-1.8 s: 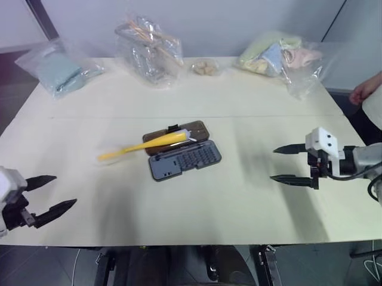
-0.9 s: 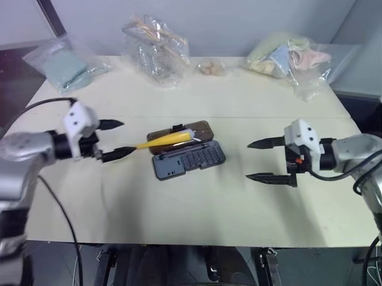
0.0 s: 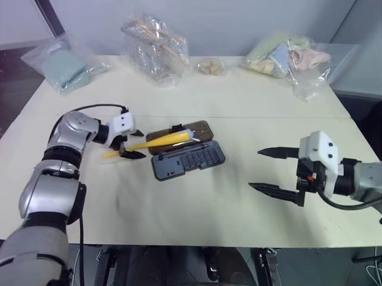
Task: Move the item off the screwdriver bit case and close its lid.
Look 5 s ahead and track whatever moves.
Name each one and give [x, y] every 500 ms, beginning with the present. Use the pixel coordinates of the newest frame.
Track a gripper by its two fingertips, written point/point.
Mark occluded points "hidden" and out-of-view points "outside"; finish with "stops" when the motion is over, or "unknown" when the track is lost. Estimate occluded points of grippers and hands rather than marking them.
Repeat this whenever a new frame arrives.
yellow long-handled brush: [147, 145] [138, 139] [142, 135] [143, 133] [143, 133] [122, 141] [97, 151] [64, 182] [49, 188] stops
left gripper: [144, 135]/[146, 155] [132, 136]/[133, 142] [94, 143]/[100, 153] [103, 137]/[109, 153] [143, 124]/[146, 145] [125, 134]/[128, 150] [101, 147]/[104, 158] [72, 178]/[76, 185] [54, 164]/[70, 181] [56, 133]/[76, 154] [120, 142]/[129, 168]
right gripper: [257, 153]/[248, 184] [251, 145]/[244, 177] [234, 140]/[231, 170] [240, 143]/[234, 173] [260, 151]/[249, 181] [256, 148]/[246, 178] [248, 143]/[239, 173] [233, 139]/[229, 169] [223, 141]/[221, 171] [224, 141]/[223, 171] [222, 123]/[217, 150]

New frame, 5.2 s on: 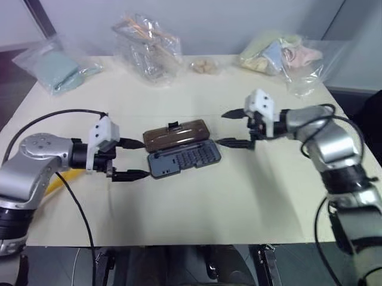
screwdriver bit case with smoky lid: [184, 150] [184, 150] [184, 150] [186, 150] [195, 167] [193, 178] [193, 178] [193, 178] [192, 178] stops
left gripper: [146, 145]/[150, 173] [138, 117]/[146, 140] [162, 121]/[169, 139] [164, 128]/[165, 132] [172, 142]/[173, 145] [175, 149]/[176, 151] [170, 123]/[171, 139] [166, 167]/[166, 174] [169, 186]/[169, 189] [173, 191]/[173, 193] [173, 191]/[173, 194]
right gripper: [221, 116]/[215, 142] [211, 119]/[211, 147] [232, 156]/[233, 195] [248, 155]/[242, 192] [250, 157]/[247, 194] [246, 160]/[244, 196] [240, 155]/[240, 189] [217, 135]/[214, 162] [209, 131]/[204, 154] [207, 135]/[202, 156] [205, 143]/[203, 155]

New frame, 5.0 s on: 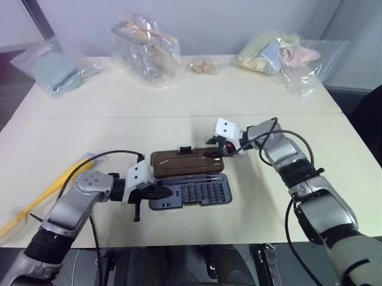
screwdriver bit case with smoky lid: [189, 178] [181, 175] [180, 176] [181, 175] [181, 174] [182, 175] [182, 175] [178, 174] stops
left gripper: [173, 191]/[173, 194] [171, 192]/[171, 195] [164, 176]/[163, 179] [162, 186]/[161, 189] [163, 186]/[162, 188] [161, 186]/[161, 189] [160, 186]/[160, 189] [160, 188]/[159, 190] [158, 182]/[158, 185] [157, 181]/[156, 184] [154, 165]/[154, 168]
right gripper: [205, 143]/[203, 155] [204, 148]/[203, 151] [202, 149]/[202, 151] [202, 147]/[202, 150] [203, 143]/[203, 146] [203, 144]/[201, 150] [202, 145]/[199, 155] [200, 148]/[200, 151] [200, 148]/[200, 151] [200, 142]/[200, 145] [201, 142]/[201, 145]

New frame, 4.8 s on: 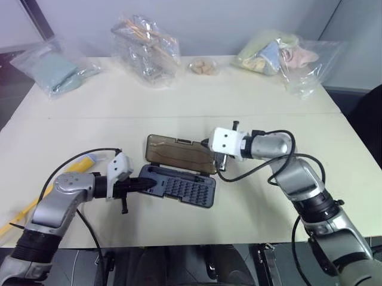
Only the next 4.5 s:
screwdriver bit case with smoky lid: [178, 171] [178, 174] [178, 175] [178, 175] [177, 182] [177, 189] stops
left gripper: [158, 181]/[157, 184] [149, 142]/[150, 144] [152, 136]/[153, 139] [159, 144]/[160, 147] [159, 157]/[159, 160] [158, 176]/[158, 179] [177, 166]/[177, 168] [185, 173]/[183, 175] [185, 168]/[183, 174] [136, 143]/[134, 169]
right gripper: [201, 142]/[201, 144] [201, 144]/[201, 146] [200, 144]/[200, 146] [201, 138]/[199, 153] [216, 141]/[212, 168] [229, 160]/[224, 189] [176, 224]/[176, 226] [175, 211]/[175, 214] [177, 217]/[177, 219] [243, 174]/[239, 198]

